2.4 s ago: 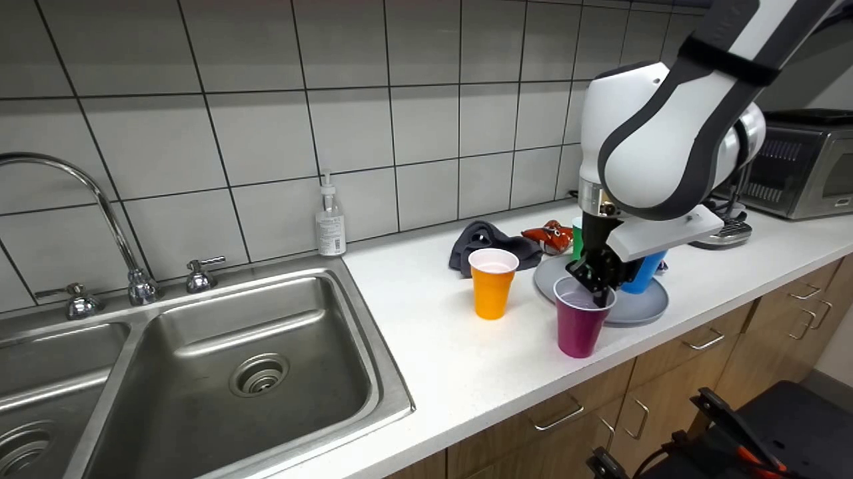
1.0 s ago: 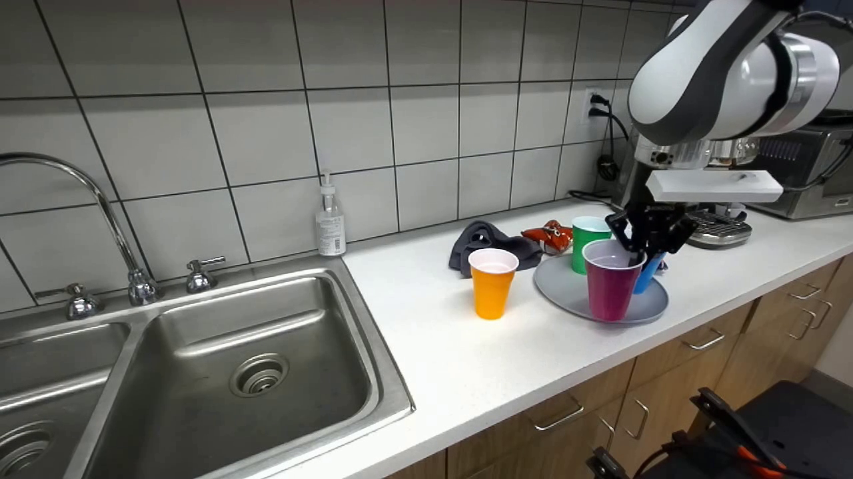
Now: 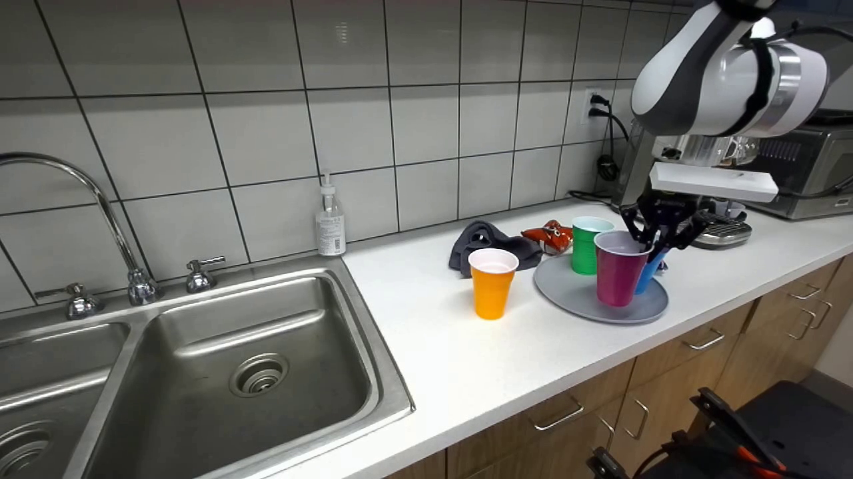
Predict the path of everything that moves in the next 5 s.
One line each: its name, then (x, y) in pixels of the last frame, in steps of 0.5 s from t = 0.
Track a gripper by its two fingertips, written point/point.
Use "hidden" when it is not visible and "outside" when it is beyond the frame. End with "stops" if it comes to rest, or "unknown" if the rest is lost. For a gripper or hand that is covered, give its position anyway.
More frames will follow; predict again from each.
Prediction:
gripper: (648, 262)/(644, 262) (645, 267)/(641, 267) (654, 269)/(650, 269) (654, 270)/(650, 269) (652, 271)/(648, 270) (652, 275)/(648, 274) (667, 277)/(635, 271) (681, 265)/(631, 261) (684, 244)/(635, 245) (665, 224)/(618, 227) (629, 224)/(583, 229)

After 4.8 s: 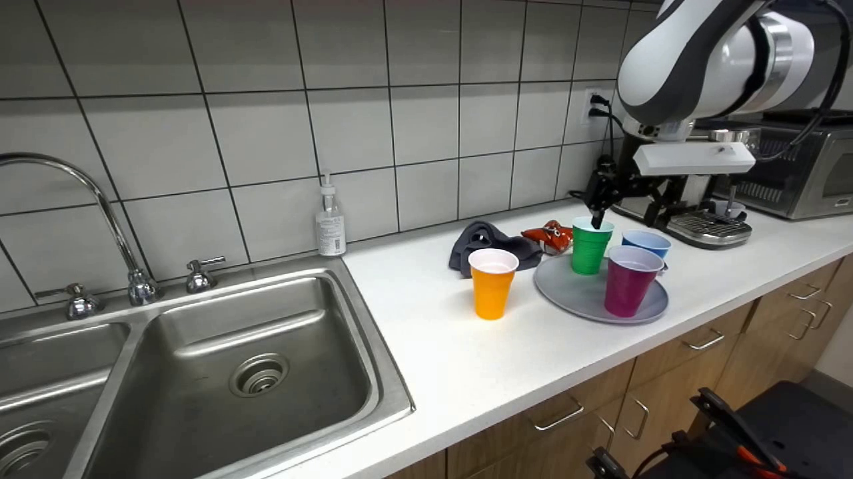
gripper: (644, 223)/(597, 227) (611, 226)/(567, 233) (595, 233)/(553, 241) (595, 233)/(553, 242) (587, 232)/(546, 241) (569, 232)/(528, 241) (550, 234)/(513, 244) (537, 237)/(503, 250) (522, 243)/(494, 259) (510, 252)/(490, 272) (509, 254)/(490, 274)

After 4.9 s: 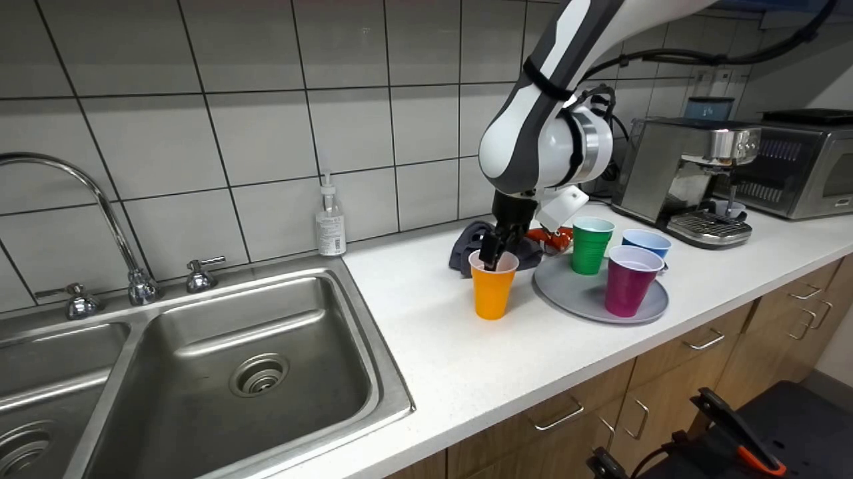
orange plastic cup: (492, 282) (492, 282) (489, 281) (487, 279) (496, 271) (507, 261) (534, 251) (549, 241) (552, 241) (556, 244) (560, 248)
gripper: (509, 255)/(490, 275) (506, 252)/(488, 271) (499, 261)/(492, 269) (493, 264)/(492, 265) (499, 258)/(498, 259) (513, 247)/(512, 248) (541, 236)/(540, 236) (553, 225)/(552, 226) (551, 225)/(551, 226) (551, 231)/(551, 232) (555, 233)/(555, 233)

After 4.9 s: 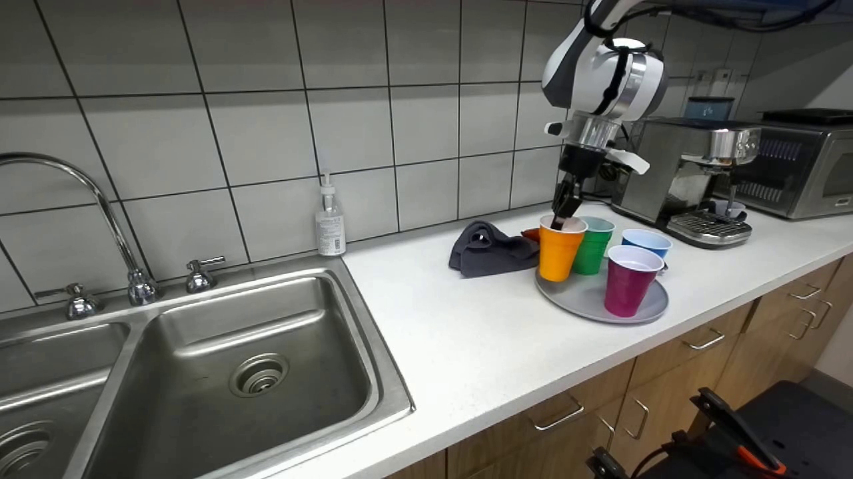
gripper: (554, 233)/(555, 233) (556, 235)/(556, 236) (555, 237)/(556, 238) (557, 240)/(558, 241) (561, 241)/(562, 242) (561, 242)/(562, 243) (557, 235)/(567, 245) (555, 228)/(571, 242) (554, 219)/(568, 233) (551, 208)/(560, 223) (557, 201)/(556, 216)

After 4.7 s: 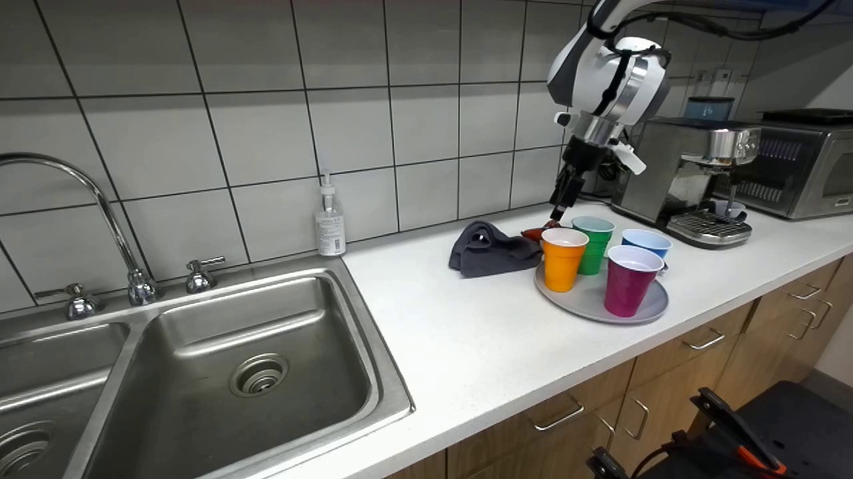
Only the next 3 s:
gripper: (553, 205)/(556, 220) (563, 194)/(558, 209) (575, 190)/(563, 206) (596, 204)/(581, 221) (622, 211)/(604, 229) (636, 214)/(620, 229) (636, 216)/(620, 231)

